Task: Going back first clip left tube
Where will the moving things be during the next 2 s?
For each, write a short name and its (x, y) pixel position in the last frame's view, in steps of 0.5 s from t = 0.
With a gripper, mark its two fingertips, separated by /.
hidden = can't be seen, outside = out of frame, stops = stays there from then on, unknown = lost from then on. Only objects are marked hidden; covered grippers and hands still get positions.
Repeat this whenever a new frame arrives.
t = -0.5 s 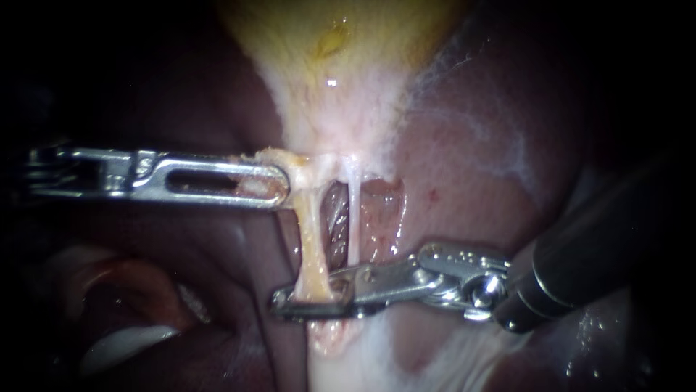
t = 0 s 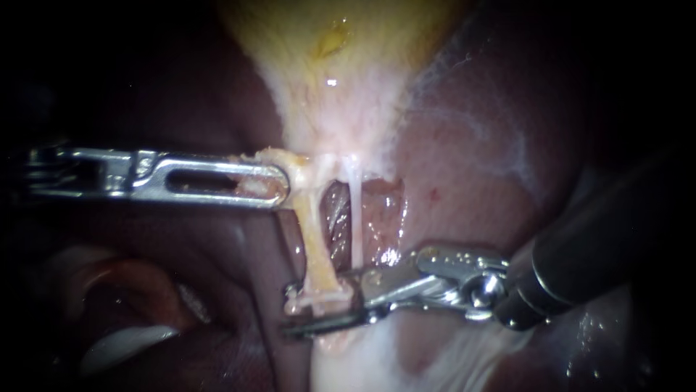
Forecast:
yellowish tissue tube: (313, 240) (311, 238) (310, 238) (314, 240) (334, 240)
left gripper: (290, 187)/(286, 180) (290, 186)/(286, 179) (287, 187)/(283, 180) (294, 189)/(289, 182) (331, 186)/(326, 179)
right gripper: (288, 291)/(284, 332) (301, 258)/(300, 318) (382, 211)/(385, 280) (420, 194)/(424, 262) (424, 196)/(428, 265)

